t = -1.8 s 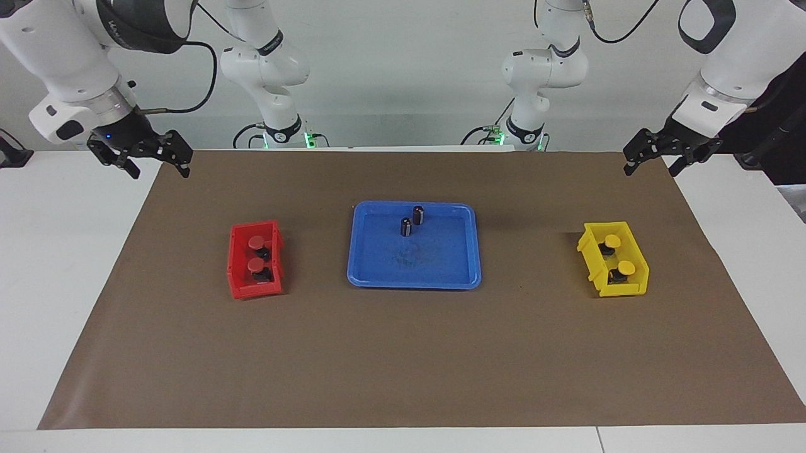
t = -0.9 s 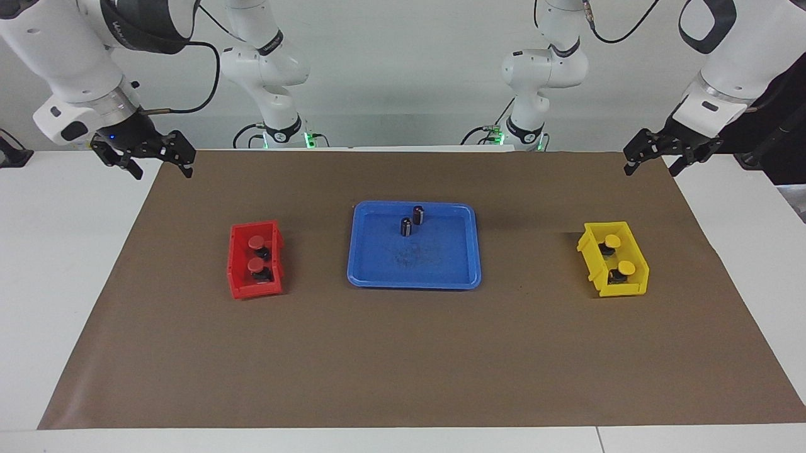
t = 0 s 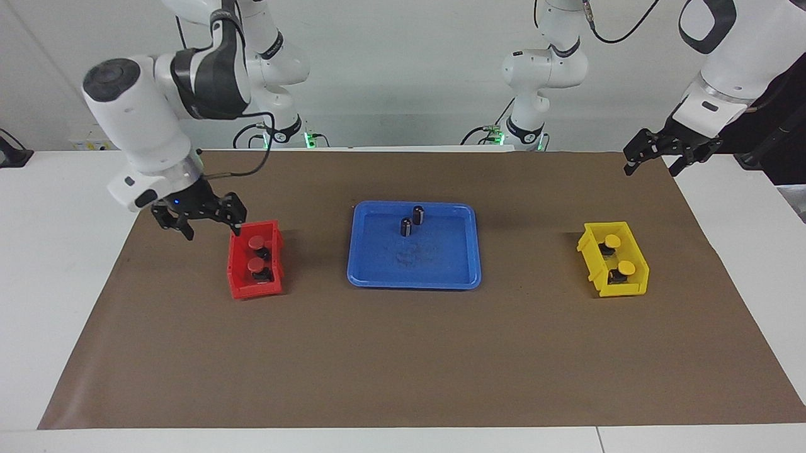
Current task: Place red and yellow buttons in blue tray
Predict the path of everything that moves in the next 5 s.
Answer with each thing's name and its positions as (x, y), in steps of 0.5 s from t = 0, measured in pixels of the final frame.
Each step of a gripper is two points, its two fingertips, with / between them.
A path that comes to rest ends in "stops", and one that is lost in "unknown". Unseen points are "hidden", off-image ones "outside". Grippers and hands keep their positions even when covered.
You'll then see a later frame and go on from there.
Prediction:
red push button: (258, 269) (258, 269) (258, 269) (258, 269) (255, 266) (275, 259) (386, 254) (401, 256) stops
robot's left gripper: (631, 172)/(673, 172) (632, 172)/(673, 172) (633, 172)/(674, 172) (637, 172)/(678, 171) (639, 172)/(680, 172) (648, 198)/(687, 196) (639, 245)/(666, 244) (628, 262)/(654, 261) (621, 267)/(645, 266) (618, 269)/(642, 268) (620, 274)/(634, 273)
robot's right gripper: (191, 235)/(235, 232) (232, 269)/(261, 267) (242, 268)/(267, 266) (246, 268)/(266, 266) (245, 265)/(262, 263) (255, 251)/(273, 250) (379, 251)/(396, 251) (402, 252)/(418, 253) (398, 254)/(415, 255) (363, 248)/(389, 250) (254, 229)/(282, 226)

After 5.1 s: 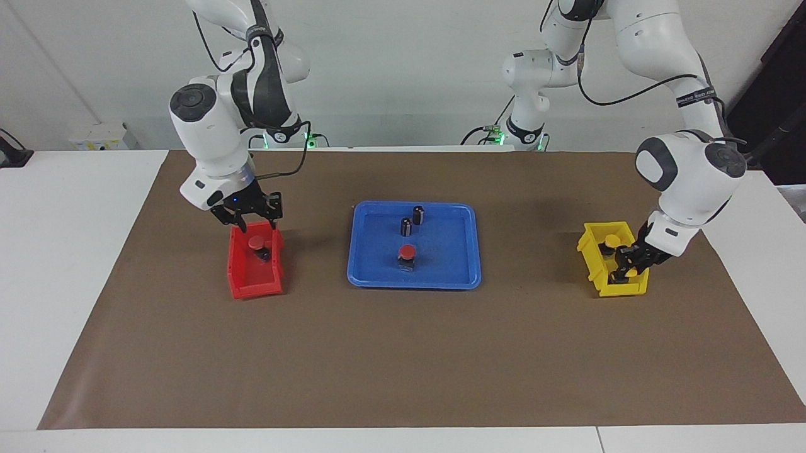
red push button: (259, 248) (259, 248) (259, 248) (259, 248) (257, 247) (260, 239) (346, 246) (372, 252) stops
yellow push button: (623, 273) (606, 261) (469, 251) (447, 253) (432, 254) stops
robot's left gripper: (623, 274)/(637, 273) (603, 258)/(622, 256) (457, 249)/(473, 246) (437, 254)/(452, 252) (426, 253)/(443, 250) (439, 249)/(474, 244) (553, 222)/(593, 220) (636, 183)/(677, 184) (629, 221)/(657, 221) (609, 241)/(634, 240) (603, 246)/(627, 246)
robot's right gripper: (246, 230)/(273, 227) (240, 239)/(265, 235) (241, 244)/(265, 240) (244, 246)/(266, 243) (247, 246)/(263, 243) (244, 237)/(261, 234) (343, 241)/(360, 240) (364, 254)/(379, 253) (361, 252)/(377, 251) (352, 250)/(380, 249) (262, 219)/(303, 224)

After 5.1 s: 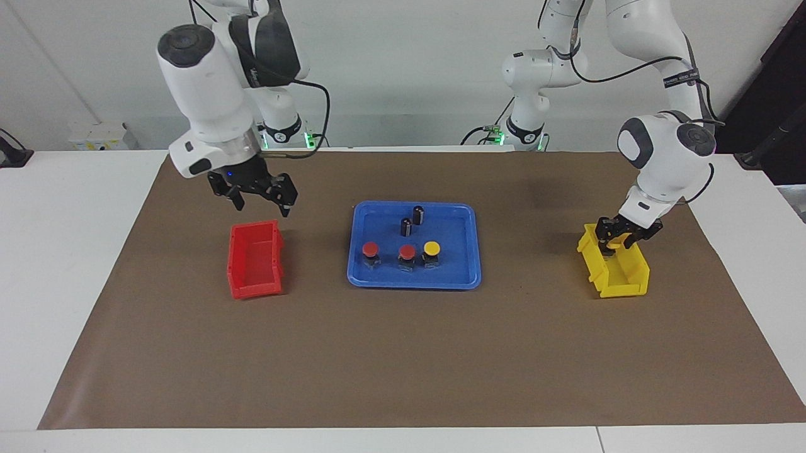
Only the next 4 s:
yellow push button: (609, 245) (619, 246) (572, 247) (501, 250) (471, 249) (463, 255) stops
robot's left gripper: (603, 247)/(626, 247) (612, 248)/(627, 248) (601, 241)/(618, 240) (485, 249)/(501, 246) (463, 249)/(479, 248) (457, 254)/(472, 254) (452, 260)/(470, 260) (464, 249)/(497, 247) (541, 206)/(581, 205)
robot's right gripper: (242, 208)/(284, 214) (158, 164)/(204, 168) (148, 170)/(192, 173) stops

